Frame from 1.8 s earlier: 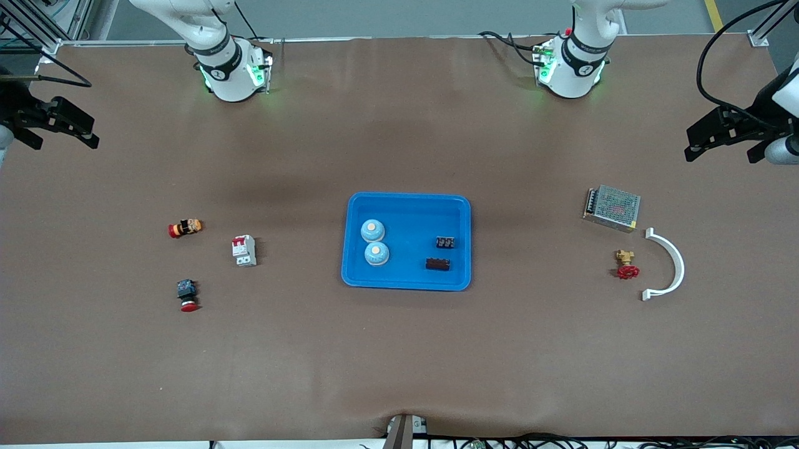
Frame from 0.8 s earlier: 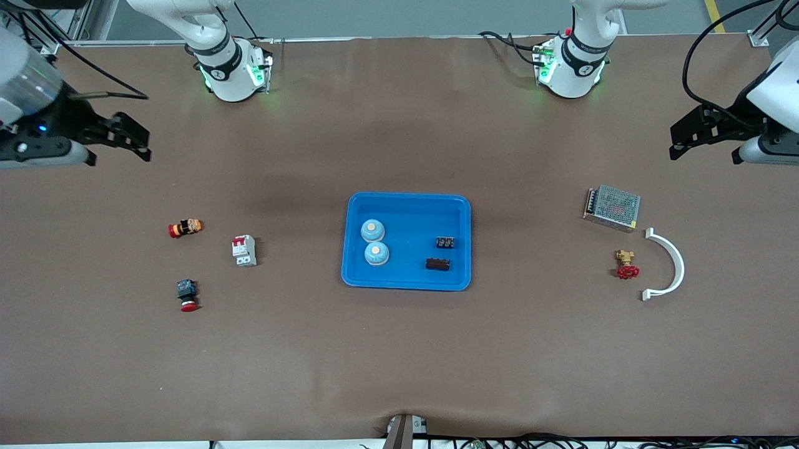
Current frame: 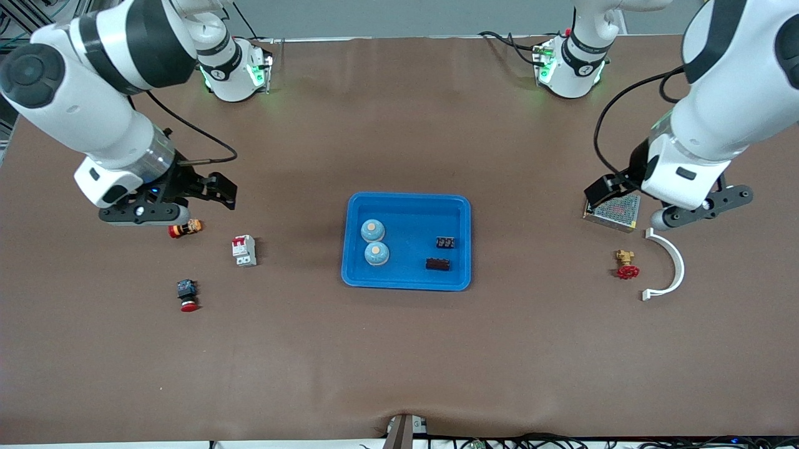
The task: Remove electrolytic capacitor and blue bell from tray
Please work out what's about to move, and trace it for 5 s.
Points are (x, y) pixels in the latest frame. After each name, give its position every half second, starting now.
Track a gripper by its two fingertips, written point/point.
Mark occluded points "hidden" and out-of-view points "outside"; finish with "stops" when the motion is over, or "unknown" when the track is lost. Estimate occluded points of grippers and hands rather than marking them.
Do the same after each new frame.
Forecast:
robot's left gripper: (591, 205)/(636, 189) (577, 233)/(606, 201) (544, 255)/(560, 217) (514, 258)/(522, 218) (489, 255)/(488, 217) (456, 250)/(453, 214) (444, 242)/(444, 209) (443, 235)/(445, 203) (445, 234)/(448, 203) (448, 241)/(453, 210) (444, 249)/(449, 219)
robot's right gripper: (189, 207)/(233, 206) (248, 218)/(288, 220) (288, 222)/(327, 223) (325, 218)/(362, 219) (335, 230)/(372, 230) (347, 232)/(382, 230) (357, 231)/(391, 228) stops

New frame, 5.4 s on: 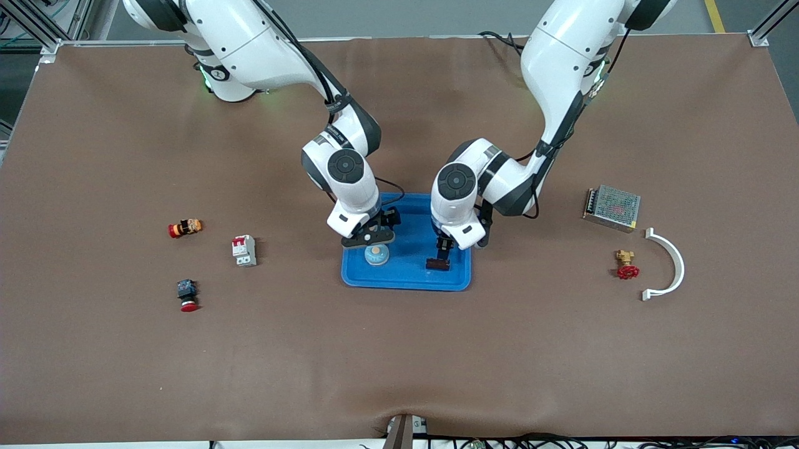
blue bell: hidden hidden hidden hidden hidden (292, 235) (250, 242) (208, 248) (188, 251) (185, 255) (197, 258)
robot's left gripper: (443, 252)/(448, 221) (445, 254)/(450, 224) (445, 255)/(450, 225) (444, 250)/(446, 237) (443, 248)/(445, 238) (446, 253)/(449, 243) (462, 251)/(467, 240) (483, 247)/(490, 237) (514, 251)/(524, 243) (549, 256)/(560, 249) (567, 261)/(578, 256)
robot's right gripper: (358, 233)/(389, 228) (358, 234)/(388, 229) (363, 234)/(385, 231) (364, 233)/(386, 229) (345, 221)/(369, 217) (276, 235)/(301, 226) (232, 249)/(256, 237) (187, 257)/(210, 243) (172, 258)/(192, 243) (172, 262)/(191, 248) (183, 266)/(202, 252)

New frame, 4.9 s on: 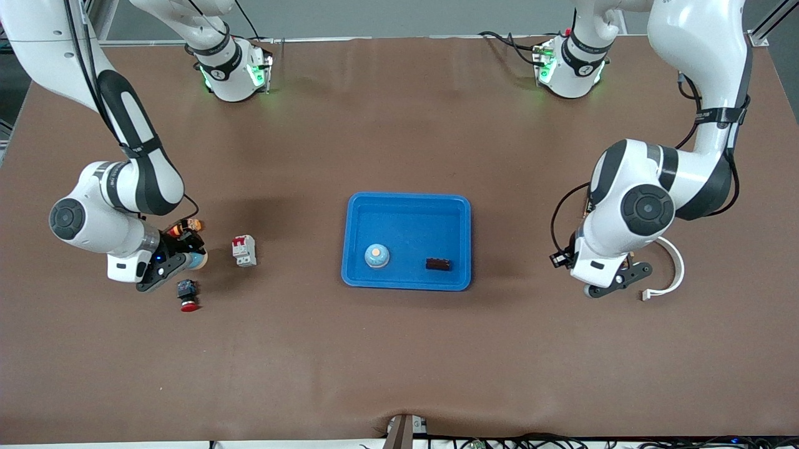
black electrolytic capacitor: hidden hidden hidden hidden (640, 258) (649, 262) (659, 267) stops
robot's left gripper: (564, 261)/(575, 255) (588, 252)/(600, 248) (601, 247)/(613, 244) (622, 250)/(634, 248) (634, 261)/(646, 259) (651, 269)/(663, 268) (657, 270)/(668, 269) (654, 269)/(665, 267) (646, 270)/(667, 268) (641, 271)/(673, 268) (642, 272)/(675, 269)
robot's right gripper: (181, 265)/(200, 252) (194, 267)/(213, 253) (196, 267)/(214, 253) (194, 268)/(217, 252) (188, 262)/(215, 243) (155, 256)/(190, 239) (212, 242)/(252, 238) (262, 236)/(301, 243) (313, 239)/(350, 248) (334, 241)/(369, 249) (346, 247)/(380, 253)

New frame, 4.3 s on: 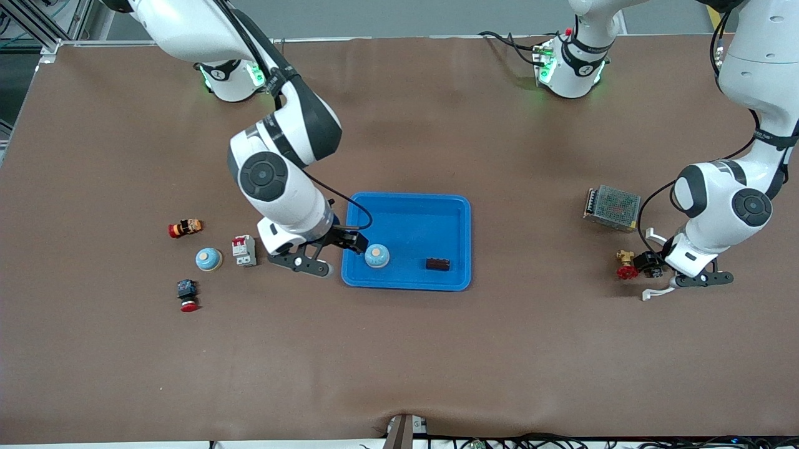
robot's left gripper: (641, 271)/(673, 268) (641, 271)/(673, 268) (648, 276)/(681, 272) (654, 284)/(687, 277) (622, 296)/(650, 278) (589, 284)/(614, 262) (562, 272)/(587, 249) (543, 269)/(563, 241) (527, 268)/(541, 237) (505, 266)/(514, 234) (482, 260)/(486, 227)
robot's right gripper: (322, 241)/(358, 250) (346, 245)/(380, 253) (352, 247)/(386, 253) (355, 252)/(388, 257) (355, 254)/(387, 259) (356, 256)/(388, 261) (357, 257)/(389, 262) (361, 256)/(393, 261) (364, 257)/(390, 261) (367, 259)/(389, 262) (359, 251)/(383, 255)

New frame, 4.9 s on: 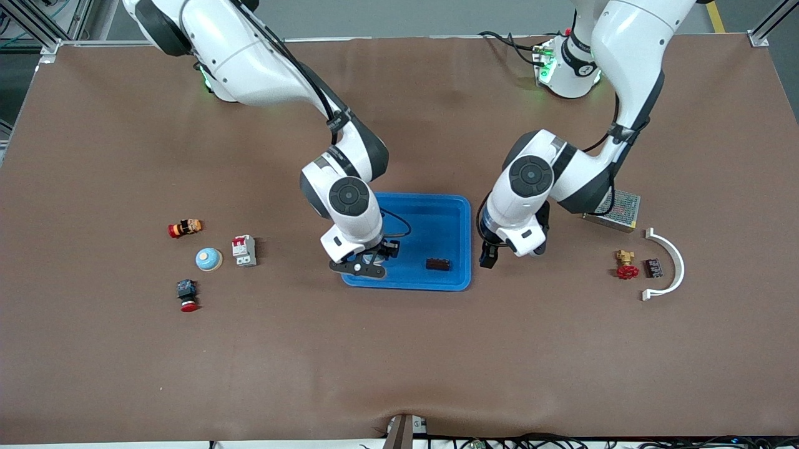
blue bell: (376, 254) (336, 258) (296, 262) (259, 266) (266, 265) (272, 264) (277, 263) (281, 263) stops
robot's left gripper: (484, 261)/(489, 228) (467, 262)/(469, 229) (446, 271)/(449, 239) (443, 281)/(446, 250) (443, 283)/(446, 252) (441, 281)/(444, 250) (441, 279)/(444, 248) (441, 275)/(443, 244) (441, 274)/(444, 243) (441, 270)/(443, 247) (441, 265)/(442, 254)
robot's right gripper: (362, 253)/(386, 257) (318, 254)/(344, 255) (267, 262)/(294, 260) (245, 269)/(272, 264) (252, 270)/(278, 265) (259, 267)/(284, 263) (264, 267)/(288, 263) (268, 268)/(291, 264) stops

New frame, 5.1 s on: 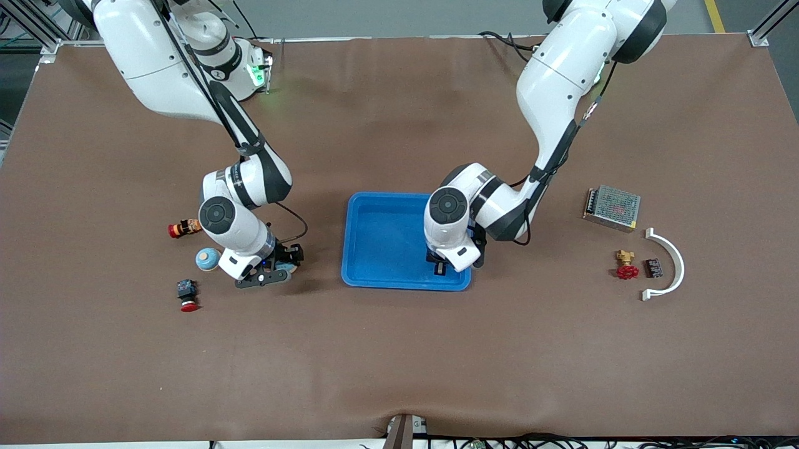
dark brown electrolytic capacitor: (437, 261) (451, 266) (464, 272) (496, 282) (541, 289) (578, 286) (596, 265) (597, 245) (601, 232) (606, 221) (612, 212)
robot's left gripper: (441, 265)/(442, 254) (446, 263)/(448, 252) (461, 266)/(464, 254) (496, 278)/(501, 267) (549, 282)/(558, 272) (580, 284)/(591, 276) (601, 268)/(612, 261) (598, 248)/(609, 242) (605, 239)/(616, 234) (604, 228)/(616, 224) (608, 219)/(619, 215)
robot's right gripper: (274, 267)/(296, 263) (267, 269)/(299, 263) (249, 252)/(284, 245) (221, 216)/(261, 208) (185, 172)/(230, 165) (136, 137)/(183, 133) (90, 148)/(140, 145) (78, 169)/(130, 167) (72, 181)/(125, 179) (43, 167)/(96, 166) (41, 161)/(93, 159)

